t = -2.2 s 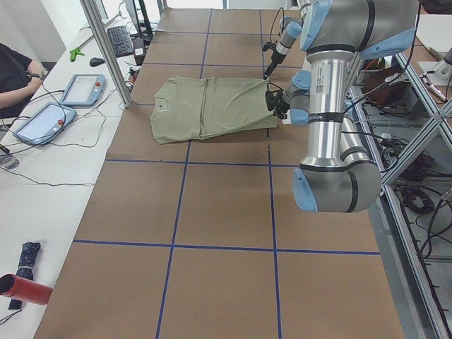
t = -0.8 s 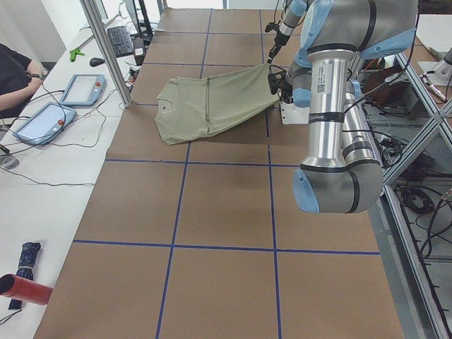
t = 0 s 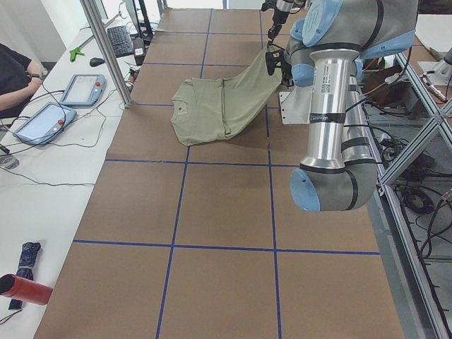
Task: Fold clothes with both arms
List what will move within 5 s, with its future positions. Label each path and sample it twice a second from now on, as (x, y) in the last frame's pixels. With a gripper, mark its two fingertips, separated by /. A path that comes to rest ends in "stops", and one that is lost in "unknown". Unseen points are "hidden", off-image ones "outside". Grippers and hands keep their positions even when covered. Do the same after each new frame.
olive green shirt: (221, 105) (211, 111) (208, 112) stops
robot's left gripper: (259, 90)/(259, 89) (221, 101)/(221, 101) (196, 108)/(196, 108) (184, 127)/(184, 127) (180, 135)/(180, 135) (180, 134)/(180, 134) (183, 133)/(187, 123) (211, 137)/(215, 124) (227, 142)/(229, 130) (231, 141)/(232, 133) (232, 138)/(232, 137)
robot's right gripper: (254, 48)/(255, 48) (224, 62)/(224, 61) (205, 63)/(206, 62) (195, 74)/(195, 74) (189, 72)/(189, 71) (187, 74)/(188, 74) (186, 77)/(190, 71) (189, 74)/(194, 66) stops

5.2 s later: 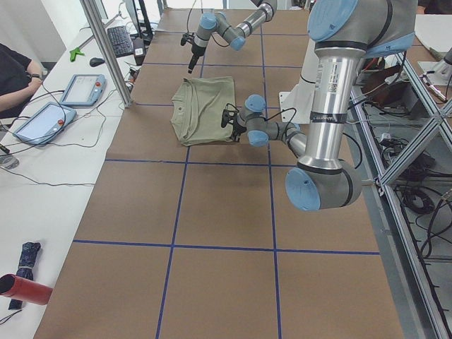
olive green shirt: (205, 111) (194, 118) (183, 125) (173, 132) (166, 137) (161, 140) (161, 140) (161, 140) (161, 140) (162, 139) (166, 137)
robot's left gripper: (231, 139)/(231, 138) (204, 146)/(204, 145) (160, 149)/(160, 148) (126, 156)/(126, 155) (130, 154)/(138, 145) (140, 150)/(151, 137) (143, 150)/(153, 136) (145, 151)/(155, 137) stops
robot's right gripper: (190, 74)/(194, 66) (190, 73)/(194, 66) (190, 73)/(195, 65) (191, 74)/(195, 66) (191, 81)/(195, 74) (183, 97)/(189, 91) (184, 106)/(189, 101) (189, 109)/(194, 104) (191, 109)/(195, 105) (192, 109)/(195, 106) (195, 104)/(195, 104)

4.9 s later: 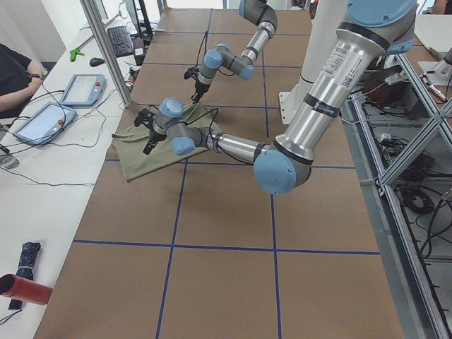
olive green shirt: (162, 138) (183, 130) (202, 120) (217, 111) stops
robot's right gripper: (194, 105)/(195, 105) (207, 95)/(208, 95) (237, 82)/(238, 82) (250, 85)/(250, 85) (246, 86)/(247, 81) (235, 92)/(235, 82) (237, 96)/(237, 90) (242, 98)/(241, 93) stops

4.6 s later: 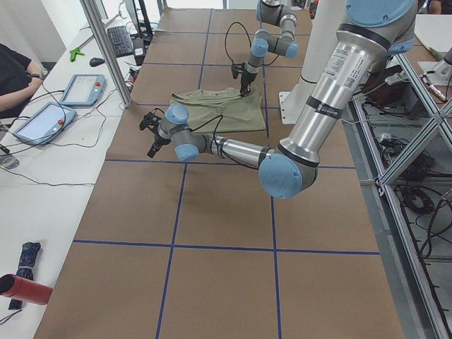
robot's left gripper: (151, 155)/(161, 141) (151, 155)/(161, 142) (151, 155)/(161, 141) (151, 155)/(161, 141) (151, 155)/(161, 142) (152, 155)/(162, 142) (162, 147)/(170, 132) (208, 129)/(211, 112) (243, 124)/(242, 108) (260, 128)/(256, 115) (265, 129)/(260, 117)
robot's right gripper: (242, 97)/(241, 94) (242, 98)/(241, 95) (243, 96)/(243, 96) (241, 92)/(241, 92) (241, 85)/(241, 85) (246, 88)/(246, 85) (242, 83)/(243, 75) (241, 78)/(243, 73) stops

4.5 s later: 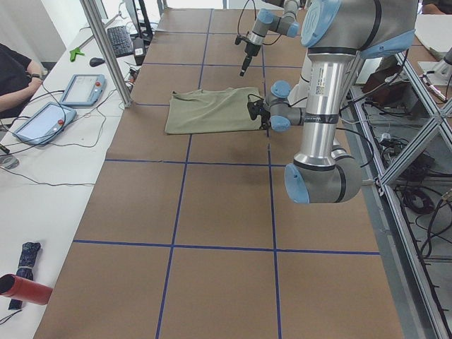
robot's left gripper: (260, 128)/(256, 115) (265, 129)/(260, 117) (265, 129)/(260, 118) (265, 129)/(260, 118) (263, 125)/(261, 120) (262, 121)/(261, 120) (261, 118)/(261, 117) (261, 118)/(261, 117) (262, 117)/(261, 117) (262, 117)/(261, 116) (263, 110)/(262, 109)
robot's right gripper: (241, 77)/(243, 72) (240, 77)/(243, 72) (240, 77)/(243, 72) (240, 77)/(243, 72) (240, 77)/(242, 73) (240, 82)/(246, 78) (245, 93)/(252, 87) (249, 97)/(255, 91) (248, 97)/(253, 92) (248, 97)/(251, 95) (246, 91)/(246, 90)

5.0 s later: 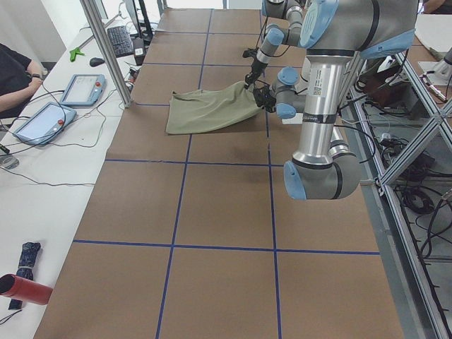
robot's left gripper: (263, 108)/(263, 107) (269, 91)/(268, 90) (265, 81)/(265, 80) (239, 92)/(239, 91) (218, 103)/(218, 102) (207, 110)/(207, 109) (205, 113)/(205, 109) (198, 117)/(201, 104) stops
robot's right gripper: (246, 89)/(246, 89) (253, 70)/(254, 70) (253, 67)/(254, 66) (229, 78)/(230, 78) (213, 87)/(214, 87) (206, 90)/(207, 89) (202, 90)/(206, 87) (201, 90)/(209, 83) (216, 100)/(222, 92) (217, 103)/(221, 94) (201, 99)/(207, 90)

